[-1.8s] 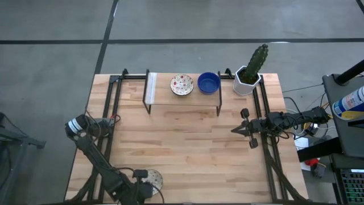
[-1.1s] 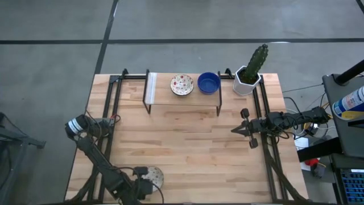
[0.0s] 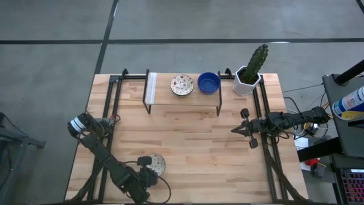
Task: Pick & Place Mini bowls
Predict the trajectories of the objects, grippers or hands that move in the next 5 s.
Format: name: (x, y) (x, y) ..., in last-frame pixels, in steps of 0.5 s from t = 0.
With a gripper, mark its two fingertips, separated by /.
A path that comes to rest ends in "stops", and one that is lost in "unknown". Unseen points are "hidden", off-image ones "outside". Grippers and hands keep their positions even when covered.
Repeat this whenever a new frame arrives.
white floral mini bowl: (154, 165) (154, 162) (155, 163) (160, 161) (169, 144) (177, 123) (180, 91) (181, 82) stops
robot's left gripper: (155, 178)/(155, 181) (155, 177)/(155, 177) (156, 177)/(156, 177) (159, 175)/(159, 175) (167, 163)/(167, 163) (178, 134)/(178, 134) (181, 98)/(181, 98) (182, 85)/(182, 85) (183, 91)/(183, 91) stops

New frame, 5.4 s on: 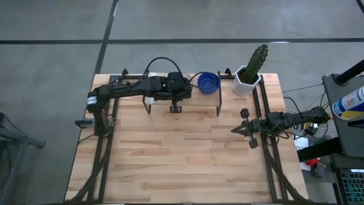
robot's left gripper: (182, 90)/(182, 91) (183, 89)/(183, 91) (182, 88)/(183, 91) (182, 88)/(182, 90) (181, 88)/(182, 91) (180, 87)/(180, 90) (178, 85)/(179, 91) (178, 82)/(180, 88) (180, 91)/(181, 95) (174, 109)/(174, 109) (158, 116)/(158, 116)

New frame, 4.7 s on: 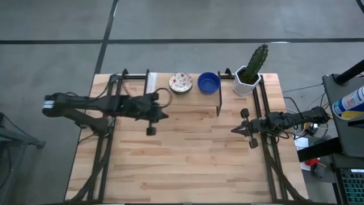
robot's left gripper: (169, 113)/(169, 113) (152, 120)/(152, 120) (141, 123)/(141, 123) (139, 125)/(139, 125) (143, 122)/(143, 122) stops

